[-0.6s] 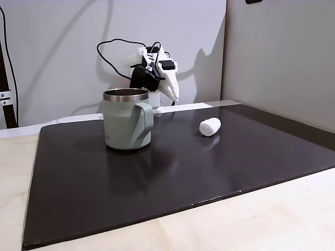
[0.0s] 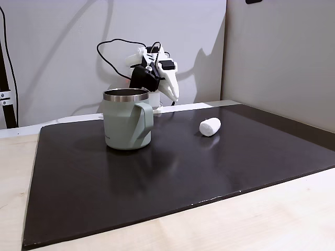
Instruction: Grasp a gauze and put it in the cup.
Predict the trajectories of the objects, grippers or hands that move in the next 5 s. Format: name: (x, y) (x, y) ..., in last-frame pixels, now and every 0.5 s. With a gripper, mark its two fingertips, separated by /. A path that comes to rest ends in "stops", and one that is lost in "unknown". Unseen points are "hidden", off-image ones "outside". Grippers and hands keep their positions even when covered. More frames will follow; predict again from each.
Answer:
white gauze roll: (210, 127) (210, 127) (210, 127) (210, 127) (210, 127) (210, 127) (210, 127) (208, 123) (200, 102) (191, 80) (178, 62)
white robot gripper: (177, 101)/(175, 101) (176, 86)/(174, 86) (174, 70)/(172, 71) (181, 73)/(173, 74) (194, 88)/(175, 87) (206, 104)/(182, 102) (216, 119)/(195, 117) (222, 128)/(203, 125) (212, 107)/(195, 104) (202, 86)/(186, 83) (187, 67)/(173, 65)

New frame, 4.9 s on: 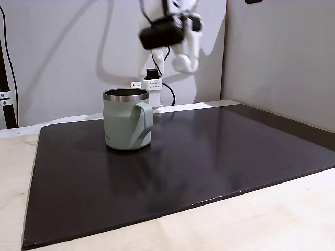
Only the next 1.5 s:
white gauze roll: (185, 63) (151, 56) (117, 49) (113, 70)
white robot gripper: (194, 69)/(180, 66) (158, 61)/(148, 60) (121, 52)/(116, 54) (117, 75)/(112, 74)

